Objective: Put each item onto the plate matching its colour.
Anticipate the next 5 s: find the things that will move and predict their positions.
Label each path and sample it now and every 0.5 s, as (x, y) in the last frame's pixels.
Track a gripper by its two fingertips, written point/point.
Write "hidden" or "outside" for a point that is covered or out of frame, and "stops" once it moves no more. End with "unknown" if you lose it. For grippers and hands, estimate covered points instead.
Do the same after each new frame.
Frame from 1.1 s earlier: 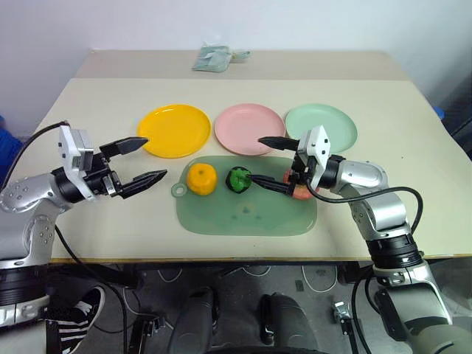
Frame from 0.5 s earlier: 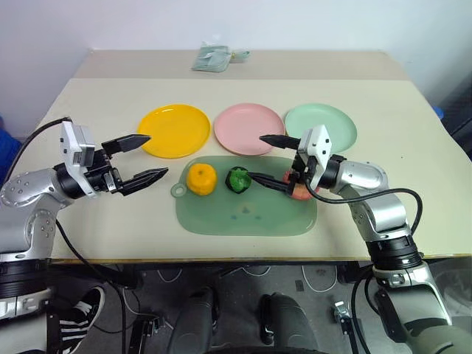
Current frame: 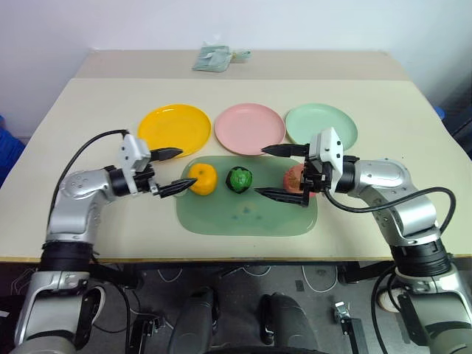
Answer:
yellow-orange fruit: (201, 178) (204, 177) (158, 106) (155, 116) (157, 129) stops
green and black mangosteen: (239, 179) (239, 179) (239, 179) (236, 179) (234, 179) (234, 179) (234, 179) (239, 176) (267, 157) (295, 139) (301, 131)
left gripper: (183, 151)/(198, 179) (202, 163)/(217, 187) (150, 100)/(176, 108) (153, 99)/(178, 111) (164, 109)/(185, 130) (173, 149)/(182, 179) (173, 158)/(181, 191) (172, 158)/(181, 190) (171, 151)/(183, 181) (170, 143)/(184, 173) (169, 138)/(185, 167)
right gripper: (261, 150)/(254, 190) (262, 156)/(256, 196) (265, 106)/(243, 135) (259, 115)/(236, 141) (259, 123)/(239, 151) (261, 141)/(248, 173) (239, 155)/(227, 185) (238, 165)/(231, 190) (264, 145)/(251, 168) (290, 126)/(271, 145) (300, 132)/(282, 155)

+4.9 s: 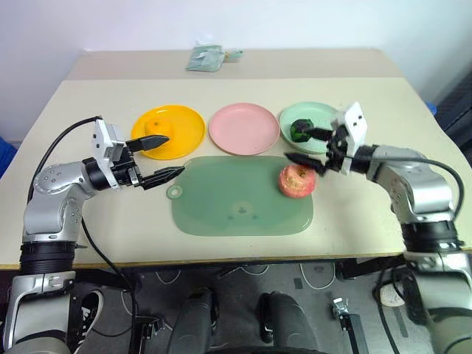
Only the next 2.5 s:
pinkish red apple: (296, 181) (290, 171) (284, 162) (260, 119) (257, 128) (254, 132)
left gripper: (170, 139)/(185, 168) (168, 136)/(185, 164) (167, 132)/(184, 161) (155, 127)/(177, 150) (166, 136)/(186, 162) (173, 142)/(192, 169)
right gripper: (302, 131)/(284, 154) (292, 135)/(277, 157) (281, 140)/(269, 159) (264, 102)/(248, 120) (284, 111)/(266, 137) (294, 148)/(282, 180)

